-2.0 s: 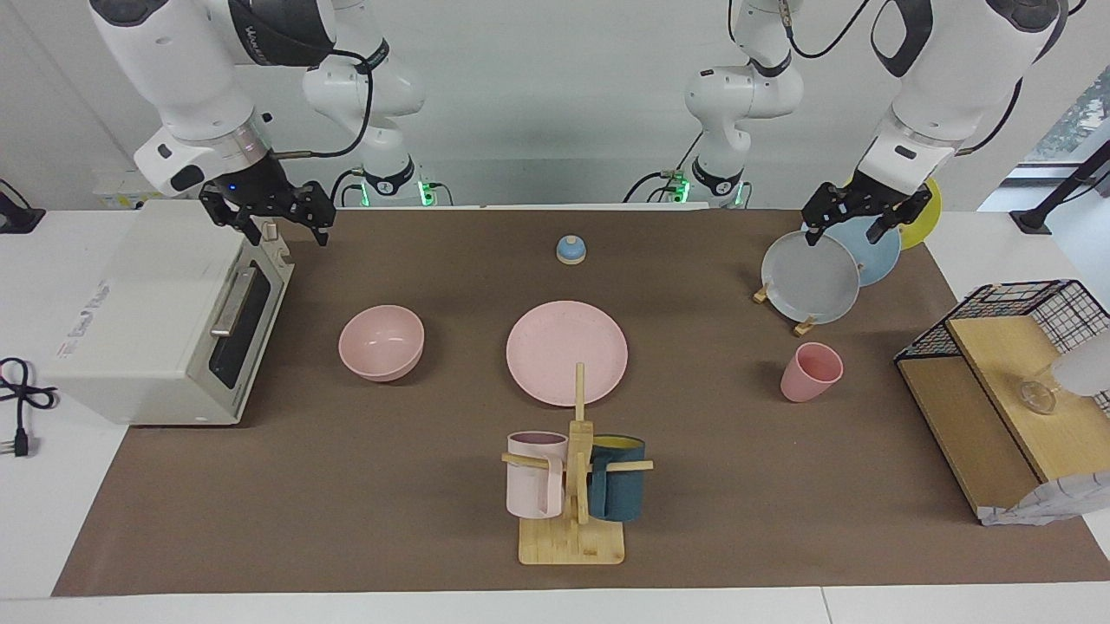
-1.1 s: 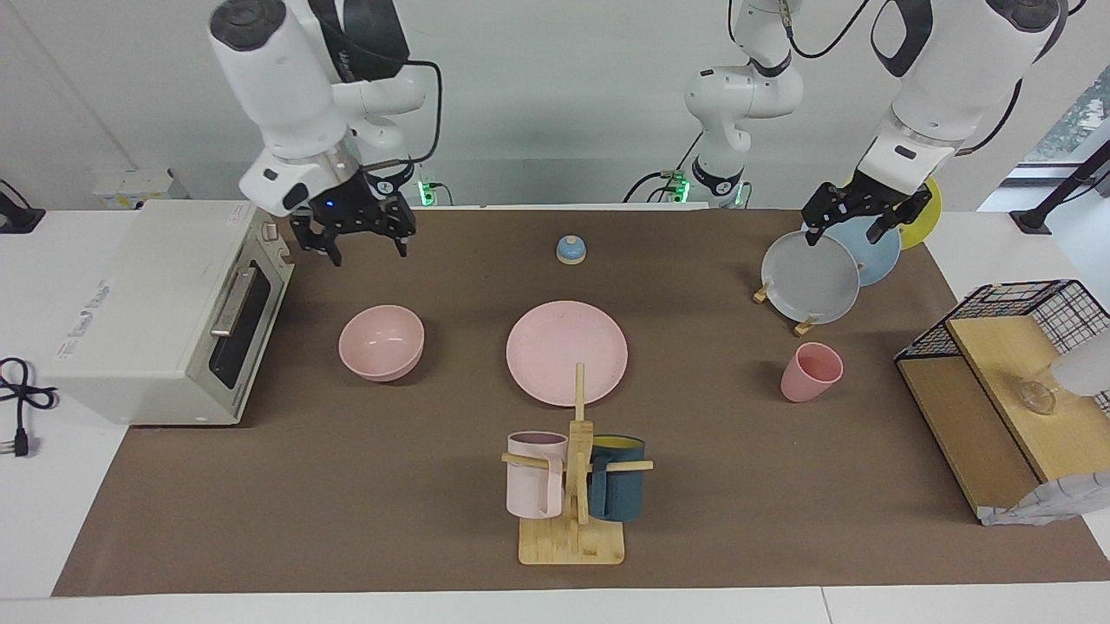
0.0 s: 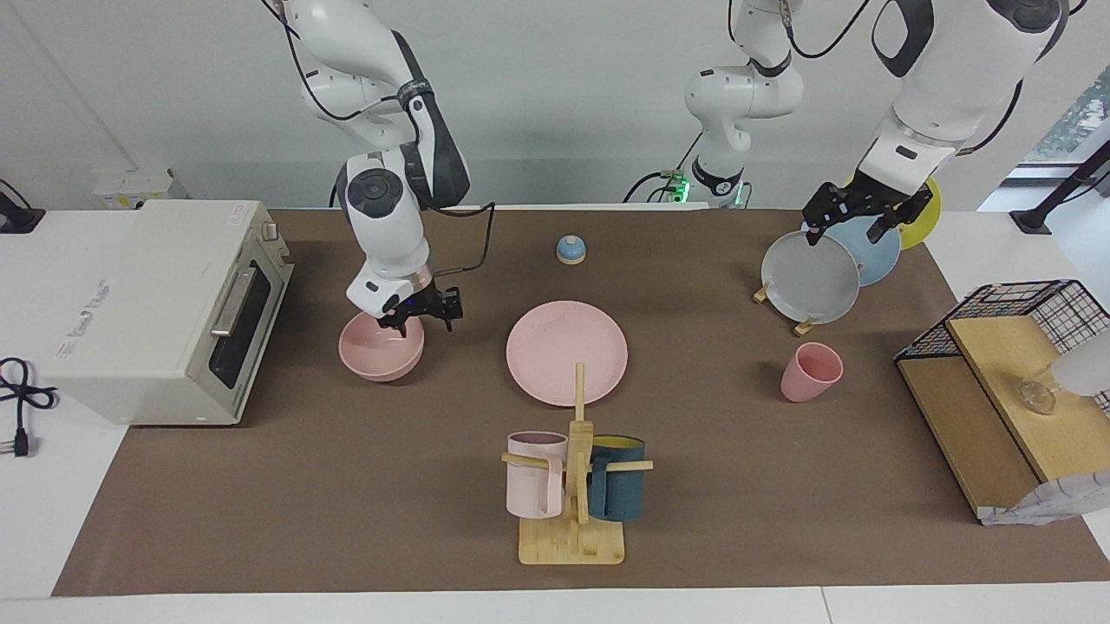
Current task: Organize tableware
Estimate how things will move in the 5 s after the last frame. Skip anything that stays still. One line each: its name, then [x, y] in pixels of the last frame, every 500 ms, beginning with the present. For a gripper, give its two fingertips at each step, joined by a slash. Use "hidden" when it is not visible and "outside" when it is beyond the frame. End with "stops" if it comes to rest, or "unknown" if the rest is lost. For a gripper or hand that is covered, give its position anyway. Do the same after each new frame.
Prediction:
pink bowl: [382, 343] [382, 343] [384, 342] [426, 328] [554, 305] [560, 329] stops
pink handleless cup: [810, 371] [810, 371] [810, 371] [810, 371] [810, 371] [810, 371] [810, 371] [810, 371] [816, 361] [759, 325] [641, 306]
robot's left gripper: [815, 241]/[872, 238] [816, 241]/[872, 238] [816, 241]/[872, 239] [809, 254]/[866, 251] [772, 336]/[823, 334] [774, 357]/[823, 354] [769, 366]/[815, 359] [785, 371]/[800, 368] [798, 371]/[800, 371] [774, 309]/[777, 308] [587, 295]/[589, 293]
robot's right gripper: [406, 334]/[448, 329] [415, 338]/[428, 336] [420, 338]/[423, 338] [464, 316]/[466, 315] [597, 305]/[599, 305] [598, 330]/[600, 330] [598, 329]/[600, 328] [595, 328]/[604, 327] [548, 310]/[589, 310] [347, 246]/[412, 243] [302, 233]/[365, 233]

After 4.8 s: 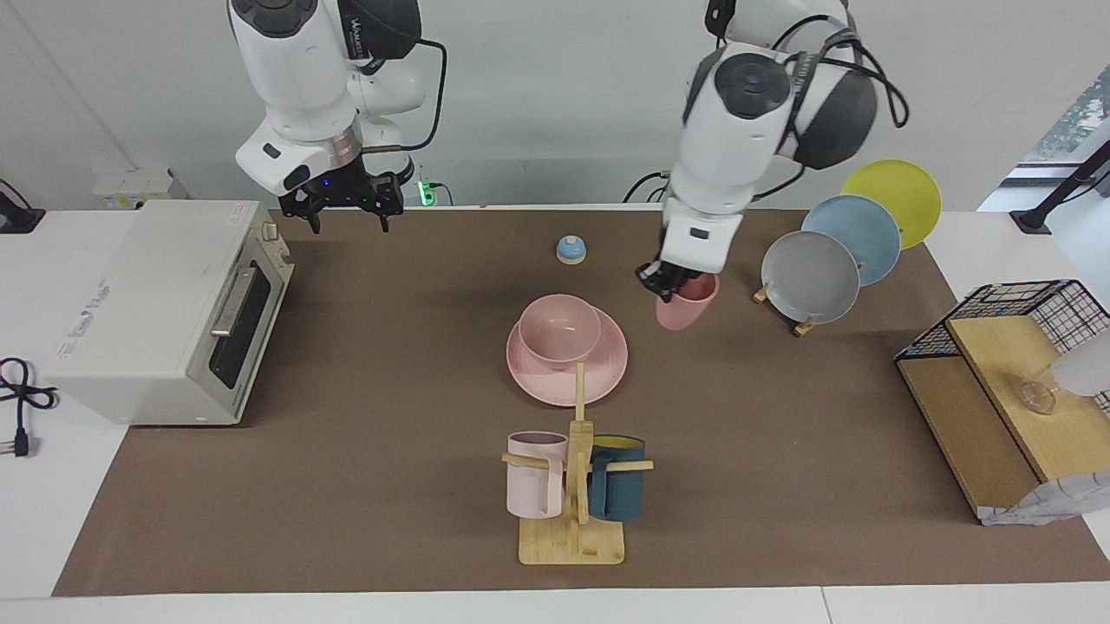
pink handleless cup: [687, 300] [591, 312] [574, 318] [568, 323] [562, 324] stops
robot's left gripper: [665, 298]/[667, 297] [561, 314]/[563, 313] [553, 327]/[554, 325] [548, 331]/[550, 330] [542, 331]/[544, 330] [533, 334]/[549, 325] [565, 316]/[606, 291] [739, 257]/[787, 237] [829, 231]/[882, 222] [824, 240]/[878, 234] [828, 227]/[883, 221]
robot's right gripper: [318, 228]/[381, 227] [287, 238]/[350, 236] [275, 240]/[338, 239] [274, 241]/[336, 240] [273, 241]/[335, 240] [269, 239]/[332, 238] [259, 236]/[322, 237] stops

